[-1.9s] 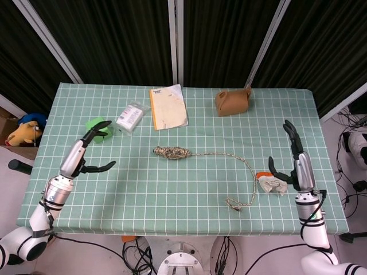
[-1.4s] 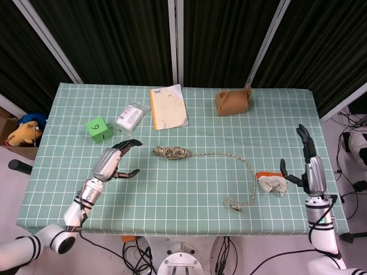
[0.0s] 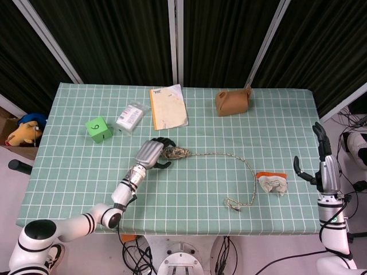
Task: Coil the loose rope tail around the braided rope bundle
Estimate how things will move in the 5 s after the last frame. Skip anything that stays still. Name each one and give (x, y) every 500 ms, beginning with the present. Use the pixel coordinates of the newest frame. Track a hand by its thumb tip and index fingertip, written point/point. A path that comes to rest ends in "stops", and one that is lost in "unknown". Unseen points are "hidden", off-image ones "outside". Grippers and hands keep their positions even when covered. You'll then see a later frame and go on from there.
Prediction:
braided rope bundle with tail: (181, 154) (181, 154) (181, 153) (181, 150) (180, 147) (178, 146) (176, 146) (174, 144) stops
left robot hand: (171, 163)/(175, 146) (170, 160)/(174, 147) (171, 159)/(173, 148) (174, 156)/(174, 146) (172, 154)/(172, 143) (169, 154)/(169, 143) (167, 154)/(167, 142) (166, 152)/(166, 141) stops
right robot hand: (296, 156)/(313, 126) (298, 156)/(315, 127) (298, 156)/(314, 127) (297, 157)/(314, 128) (289, 162)/(296, 140) (269, 167)/(269, 154) (249, 167)/(250, 158) (233, 167)/(234, 159) (227, 166)/(229, 160) stops

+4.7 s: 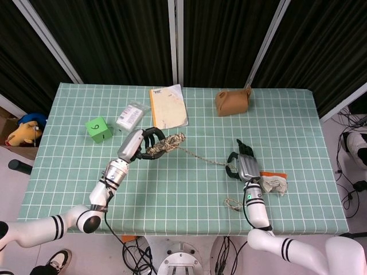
braided rope bundle with tail: (173, 143) (173, 144) (174, 145) (180, 155) (182, 159) (181, 155) (178, 149) (170, 136) (158, 120) (135, 107) (135, 110)
left robot hand: (165, 151)/(165, 140) (165, 151)/(165, 140) (166, 153)/(166, 142) (169, 163)/(171, 151) (172, 168)/(175, 155) (176, 163)/(177, 148) (176, 158)/(181, 140) (167, 145)/(169, 129) (153, 129)/(149, 117) (131, 117)/(126, 104) (130, 120)/(125, 107)
right robot hand: (227, 166)/(228, 163) (228, 165)/(228, 163) (228, 161)/(228, 158) (220, 145)/(220, 143) (202, 131)/(202, 129) (186, 134)/(185, 132) (175, 146)/(175, 143) (180, 159)/(179, 157) (197, 168)/(197, 166) (214, 166)/(213, 164) (214, 158)/(213, 156)

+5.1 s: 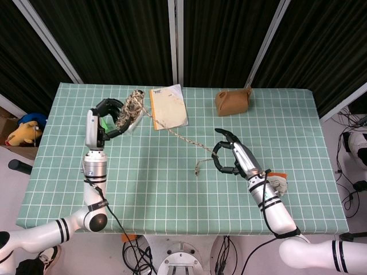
braided rope bundle with tail: (135, 111) (152, 134) (174, 160) (179, 165) (179, 161) (170, 145) (155, 126) (144, 113) (136, 107) (131, 103) (131, 107)
left robot hand: (130, 120)/(124, 107) (145, 142)/(143, 125) (162, 168)/(165, 155) (169, 173)/(172, 160) (174, 168)/(175, 154) (168, 152)/(166, 139) (152, 135)/(148, 124) (140, 123)/(135, 112) (133, 116)/(127, 106) (128, 113)/(121, 102) (129, 116)/(122, 104)
right robot hand: (214, 156)/(213, 154) (209, 150)/(208, 148) (200, 133)/(200, 131) (185, 134)/(185, 132) (174, 138)/(173, 135) (172, 145)/(171, 141) (179, 148)/(178, 145) (185, 150)/(184, 147) (190, 148)/(191, 145) (194, 145)/(195, 142) (189, 166)/(192, 133)

